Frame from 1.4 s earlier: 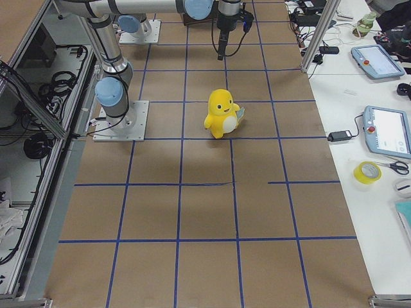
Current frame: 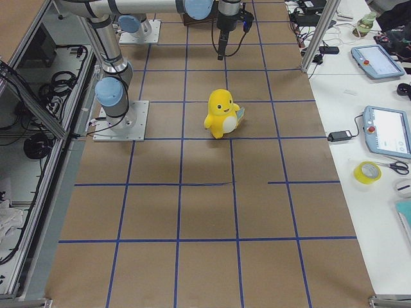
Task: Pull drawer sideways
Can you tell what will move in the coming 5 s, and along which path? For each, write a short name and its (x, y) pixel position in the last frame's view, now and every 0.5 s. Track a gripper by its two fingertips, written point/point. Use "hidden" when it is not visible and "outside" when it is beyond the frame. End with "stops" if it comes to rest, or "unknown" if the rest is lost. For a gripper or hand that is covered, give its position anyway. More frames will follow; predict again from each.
robot's left gripper: outside outside outside/(215, 6) outside/(211, 10) outside/(209, 5) outside/(210, 4) outside/(209, 1) outside/(208, 1) outside stops

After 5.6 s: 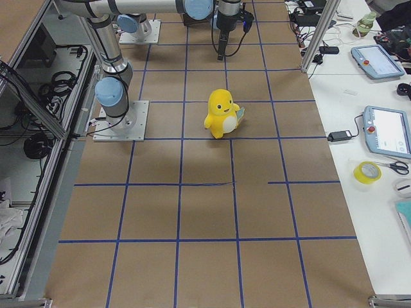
robot's left gripper: outside outside outside outside outside outside outside outside outside/(212, 1) outside/(213, 3) (215, 0)/(215, 3)

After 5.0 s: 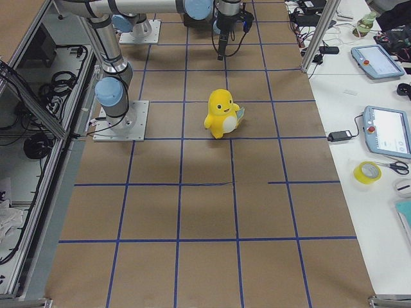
robot's left gripper: (215, 0)/(215, 4) (215, 1)/(215, 4) (215, 1)/(215, 5) (215, 1)/(215, 4) (215, 1)/(214, 7) outside/(214, 13) outside/(216, 13) outside outside outside outside

